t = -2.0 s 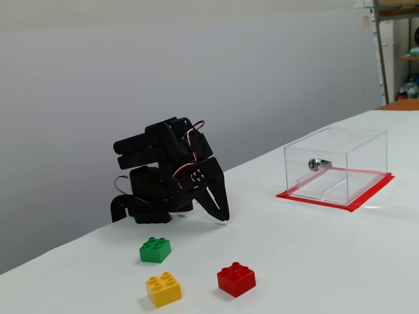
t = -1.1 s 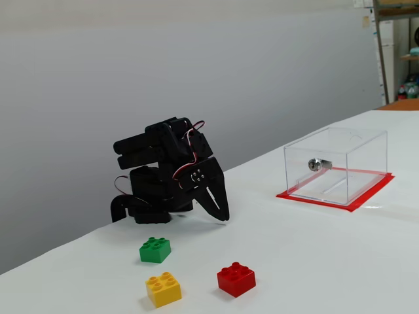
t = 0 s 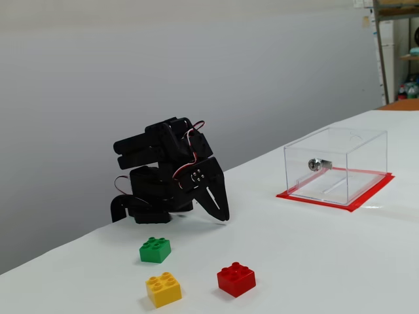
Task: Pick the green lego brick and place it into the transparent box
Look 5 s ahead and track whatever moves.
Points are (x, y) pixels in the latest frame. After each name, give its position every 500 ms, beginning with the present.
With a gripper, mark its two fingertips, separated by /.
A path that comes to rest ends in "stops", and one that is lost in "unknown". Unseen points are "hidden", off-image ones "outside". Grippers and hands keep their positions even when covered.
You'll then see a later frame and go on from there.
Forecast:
gripper: (227, 217)/(227, 217) (227, 217)/(227, 217) (229, 209)/(229, 209) (212, 194)/(212, 194) (173, 194)/(173, 194) (147, 198)/(147, 198) (152, 218)/(152, 218) (152, 224)/(140, 224) (156, 229)/(127, 231) (161, 236)/(133, 238) (164, 245)/(137, 245)

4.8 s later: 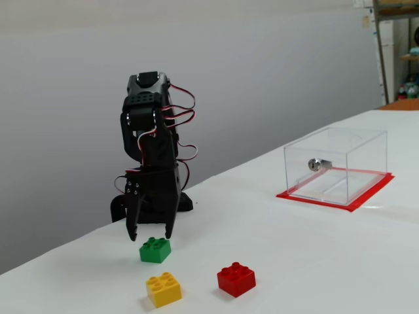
green lego brick: (155, 250) (154, 250) (155, 223) (157, 196) (164, 168) (190, 133) (217, 98) (236, 88) (268, 104) (303, 121) (334, 115)
gripper: (163, 239)/(135, 240) (164, 252)/(136, 253) (164, 253)/(147, 253) (156, 229)/(137, 230) (172, 170)/(151, 173) (207, 112)/(188, 115) (238, 87)/(231, 89) (241, 86)/(241, 87) (269, 105)/(273, 107) (297, 121)/(302, 123) (321, 115)/(328, 117)

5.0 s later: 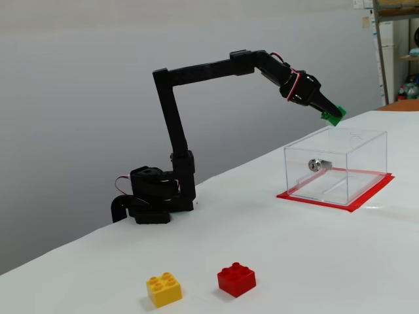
green lego brick: (334, 115) (330, 145) (326, 175) stops
gripper: (321, 115)/(328, 117) (320, 122)/(328, 124) (319, 122)/(336, 126) (321, 123)/(325, 124) (323, 114)/(323, 114) (301, 125)/(301, 125) (279, 144)/(279, 144) (257, 163)/(257, 163) (253, 168)/(253, 168) (252, 201)/(252, 201) (243, 215)/(243, 215)

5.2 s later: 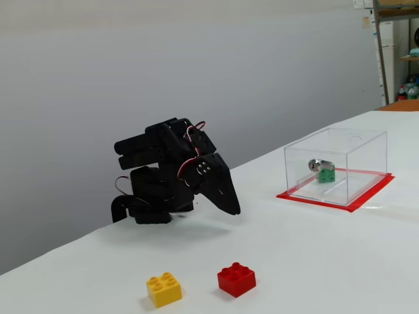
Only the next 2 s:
gripper: (236, 216)/(236, 216) (226, 218)/(226, 218) stops

